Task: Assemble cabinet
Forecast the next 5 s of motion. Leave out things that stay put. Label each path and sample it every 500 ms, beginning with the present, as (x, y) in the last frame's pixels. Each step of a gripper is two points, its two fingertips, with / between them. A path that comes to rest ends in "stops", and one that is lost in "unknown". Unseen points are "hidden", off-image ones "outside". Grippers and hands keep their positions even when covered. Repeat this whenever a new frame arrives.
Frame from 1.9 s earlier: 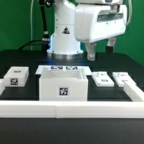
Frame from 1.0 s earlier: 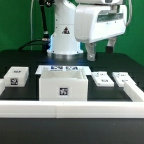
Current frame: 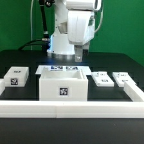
white cabinet body: (64, 85) (64, 85) (64, 85) (64, 85) (64, 85) (64, 85) (62, 84) (59, 84) (73, 87) (87, 90) (101, 92)
gripper: (80, 61)/(84, 56) (80, 61)/(85, 56) (78, 66)/(78, 61) (76, 70)/(76, 64) (71, 76)/(72, 68) (71, 80)/(72, 72) (71, 77)/(71, 76) (71, 76)/(71, 76) (75, 78)/(75, 77) (85, 81)/(85, 80) (95, 82)/(94, 82)

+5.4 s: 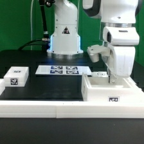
white cabinet body: (111, 93) (114, 93) stops
gripper: (111, 84)/(111, 83) (116, 84)/(115, 83) (117, 87)/(113, 80) (118, 89)/(112, 79) (119, 70)/(114, 63) (117, 63)/(113, 56) (120, 66)/(117, 59) (128, 75)/(124, 68) (126, 79)/(123, 72) (124, 77)/(123, 75) (124, 76)/(124, 76)

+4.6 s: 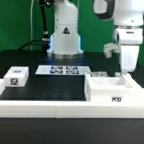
white cabinet door with handle: (126, 80) (126, 80) (118, 66) (114, 66) (112, 67) (113, 68) (114, 70) (115, 70) (116, 72) (116, 74) (118, 77)
gripper: (124, 77)/(124, 75) (124, 76)/(124, 76) (120, 63)/(119, 63) (111, 60)/(111, 59) (113, 63)/(113, 62) (113, 64)/(113, 64) (113, 65)/(113, 64) (114, 65)/(114, 65) (114, 68)/(114, 68) (114, 68)/(114, 68) (117, 72)/(116, 71)

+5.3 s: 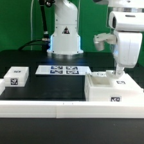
gripper: (119, 75)/(118, 75) (120, 77)/(119, 76) (119, 78)/(119, 77) (121, 81)/(117, 74) (121, 82)/(117, 72) (112, 64)/(110, 57) (107, 63)/(105, 57) (105, 67)/(103, 61) (104, 75)/(102, 68) (103, 78)/(101, 72) (102, 76)/(102, 74)

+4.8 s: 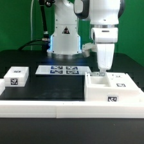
white cabinet door with handle: (103, 79) (103, 79) (99, 71) (95, 67) (94, 67) (95, 68) (95, 68) (94, 68) stops
gripper: (103, 77)/(102, 73) (102, 76)/(102, 75) (100, 70)/(100, 69) (96, 63)/(96, 62) (95, 63)/(95, 62) (96, 63)/(96, 63) (96, 64)/(96, 63) (94, 65)/(94, 64) stops

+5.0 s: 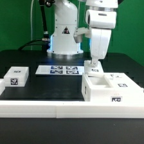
white cabinet door with handle: (94, 69) (93, 69) (93, 69) (92, 68) (92, 70) (93, 72) (94, 74) (97, 77) (100, 80) (102, 82) (102, 82)
gripper: (94, 65)/(94, 64) (94, 65)/(93, 64) (93, 64)/(93, 64) (92, 64)/(92, 64) (89, 65)/(89, 64) (89, 66)/(89, 65) (93, 71)/(92, 70) (100, 77)/(99, 76) (101, 78)/(100, 77) (102, 80)/(99, 75) (104, 83)/(97, 73)

